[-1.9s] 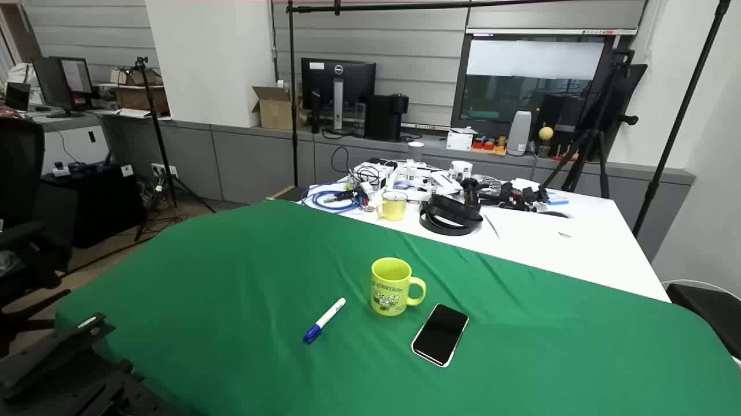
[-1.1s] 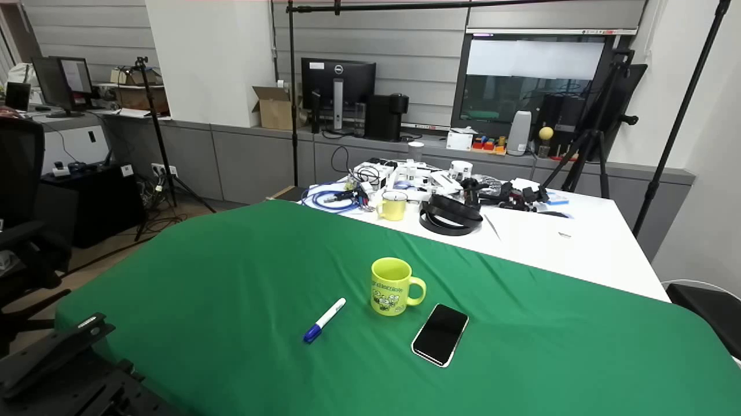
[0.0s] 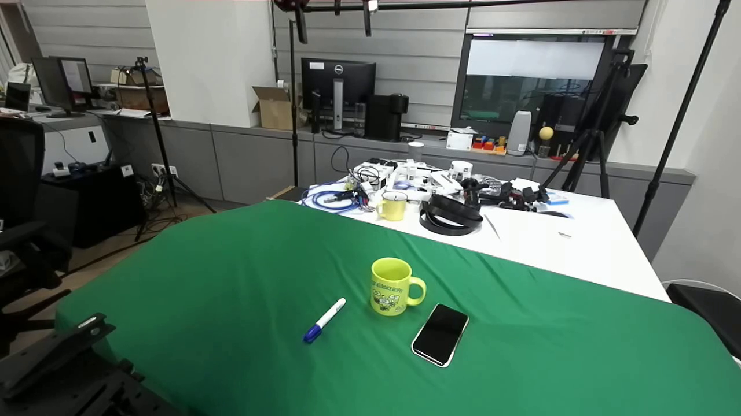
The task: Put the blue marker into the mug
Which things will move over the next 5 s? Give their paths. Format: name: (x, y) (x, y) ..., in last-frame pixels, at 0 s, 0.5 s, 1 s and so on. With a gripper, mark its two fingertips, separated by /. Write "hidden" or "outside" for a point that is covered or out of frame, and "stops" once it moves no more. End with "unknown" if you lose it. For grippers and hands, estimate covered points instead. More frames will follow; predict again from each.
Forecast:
gripper: (367, 33)/(307, 41) (369, 45)/(313, 48) (377, 44)/(324, 51) (394, 92)/(347, 99) (395, 133)/(352, 137) (394, 134)/(351, 138) (359, 202)/(315, 202) (354, 229)/(309, 228) (356, 241)/(313, 236) (364, 292)/(326, 282) (353, 302)/(318, 290)

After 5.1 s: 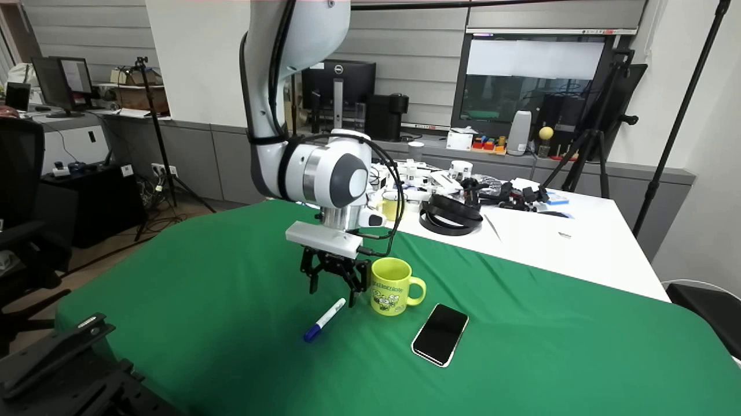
white marker with blue cap: (324, 320) (324, 320) (322, 320) (318, 315) (313, 290) (316, 244) (335, 228) (355, 227) (367, 229) (372, 235) (375, 240)
gripper: (352, 303)/(316, 291) (342, 307)/(310, 296) (333, 311)/(319, 306) (329, 309)/(322, 307) (325, 285)/(319, 283) (326, 240)/(321, 236) (345, 237)/(342, 231) (368, 237)/(367, 231) (377, 237)/(376, 231) (381, 245)/(381, 239) (384, 249)/(384, 243)

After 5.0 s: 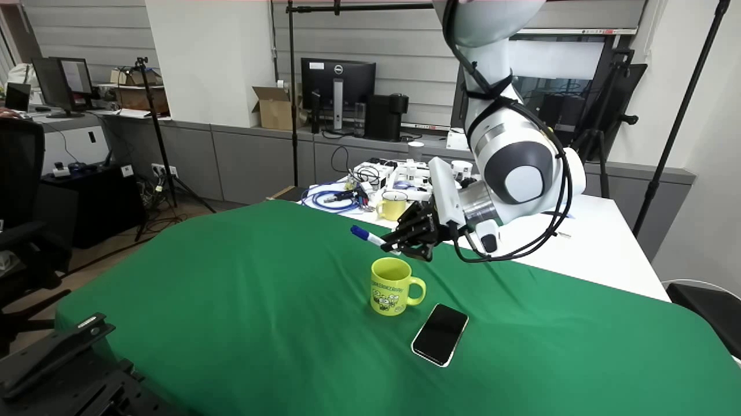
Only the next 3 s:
white marker with blue cap: (375, 240) (377, 239) (377, 239) (378, 240) (379, 252) (385, 263) (391, 289)
gripper: (384, 249)/(384, 243) (386, 248)/(386, 242) (386, 248)/(386, 242) (386, 249)/(386, 242) (387, 260)/(386, 253) (391, 272)/(391, 262) (399, 275)/(399, 247)

